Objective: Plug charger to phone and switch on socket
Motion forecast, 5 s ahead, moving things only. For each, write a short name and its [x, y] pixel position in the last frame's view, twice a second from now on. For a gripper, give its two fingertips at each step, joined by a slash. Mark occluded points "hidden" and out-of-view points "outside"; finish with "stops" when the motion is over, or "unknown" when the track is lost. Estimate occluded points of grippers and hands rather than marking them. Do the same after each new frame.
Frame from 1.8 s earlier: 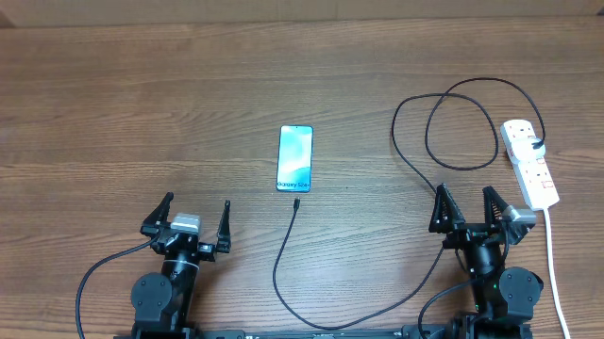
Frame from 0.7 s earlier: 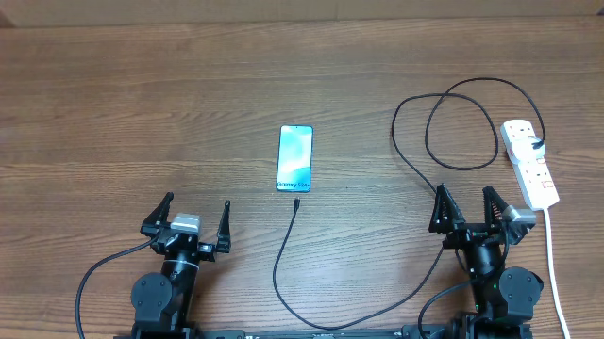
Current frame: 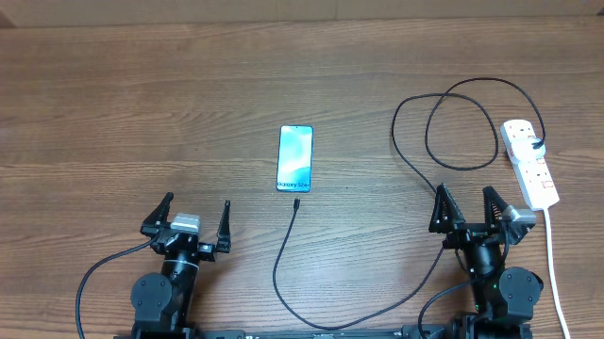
robot's left gripper: [173, 194]/[224, 203] [172, 194]/[224, 202] [180, 191]/[232, 205] [151, 195]/[216, 218] [181, 144]/[237, 153] [241, 135]/[243, 135] [274, 151]/[274, 150] [287, 169]/[287, 169] [286, 182]/[299, 182] [272, 175]/[314, 176] [275, 154]/[316, 156]

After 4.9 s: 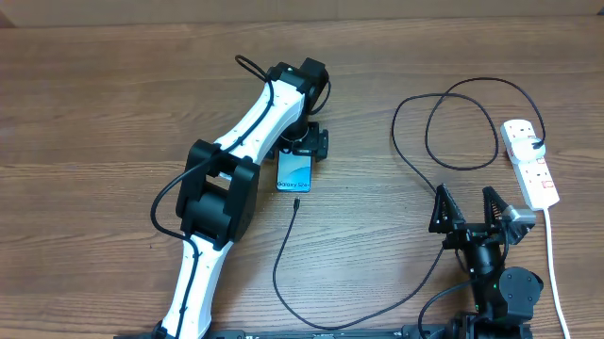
blue-screen smartphone: [294, 158] [294, 158] [294, 158] [291, 160] [288, 161] [285, 163] [285, 163] [285, 163] [280, 169] [276, 177] [275, 180]
robot's left gripper: [274, 155]/[315, 158] [275, 155]/[316, 157] [277, 158]/[314, 159] [268, 164]/[304, 166] [264, 158]/[302, 160] [258, 163]/[302, 162] [262, 157]/[304, 155] [266, 167]/[307, 166] [263, 175]/[297, 174] [250, 192]/[292, 192] [256, 175]/[297, 173]

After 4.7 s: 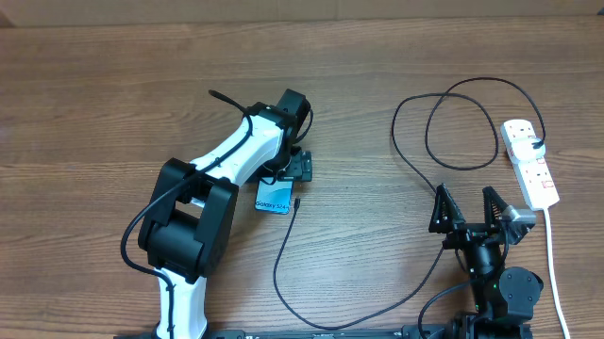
robot's left gripper: [258, 178]/[299, 177] [257, 176]/[293, 175] [256, 176]/[295, 175] [255, 184]/[288, 183] [249, 188]/[290, 188] [251, 183]/[291, 187] [255, 188]/[293, 192] [254, 189]/[294, 193] [259, 191]/[288, 194] [259, 192]/[287, 189] [268, 190]/[296, 185]

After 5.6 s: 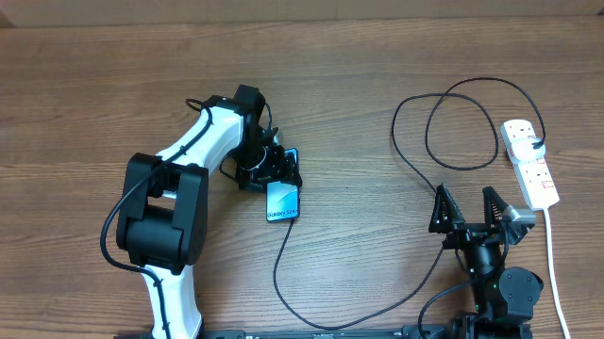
blue-screen smartphone: [283, 185] [283, 185] [283, 185] [283, 185] [283, 185] [283, 185] [283, 185] [283, 185] [283, 185] [292, 185] [299, 185]
robot's left gripper: [269, 190]/[297, 184] [269, 190]/[297, 184] [269, 190]/[297, 184] [269, 190]/[297, 184] [269, 190]/[297, 184] [269, 190]/[297, 184] [269, 190]/[297, 184] [269, 190]/[297, 184] [269, 190]/[297, 184] [280, 190]/[307, 184] [285, 189]/[310, 182]
robot's right gripper: [442, 188]/[485, 189] [442, 188]/[485, 189] [442, 188]/[485, 189] [442, 188]/[485, 189] [442, 188]/[485, 189] [442, 188]/[485, 189] [442, 188]/[485, 189] [442, 188]/[485, 189] [436, 190]/[478, 188] [413, 205]/[436, 197] [398, 189]/[408, 191]

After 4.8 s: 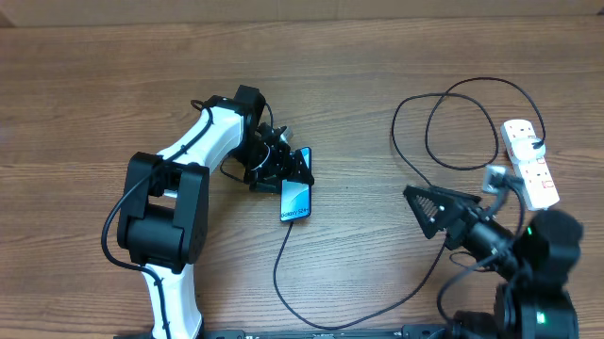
blue-screen smartphone: [296, 185] [302, 186] [307, 190] [311, 194] [313, 195] [314, 191] [315, 174] [316, 161] [315, 159] [317, 166] [316, 170]
robot's left gripper: [283, 190]/[309, 183] [289, 191]/[315, 184] [293, 195]/[320, 190] [298, 198]/[325, 194] [301, 199]/[328, 195] [300, 199]/[329, 195] [315, 179]/[329, 172] [329, 164]/[332, 160] [333, 160]/[333, 160] [334, 172]/[334, 172] [332, 174]/[334, 173]
robot's right gripper: [407, 191]/[427, 189] [361, 196]/[372, 199] [310, 205]/[325, 207] [306, 208]/[320, 211] [312, 205]/[316, 207] [315, 205]/[315, 205] [317, 184]/[317, 184] [314, 179]/[314, 179] [313, 178]/[313, 178] [313, 187]/[315, 189] [313, 189]/[314, 190]

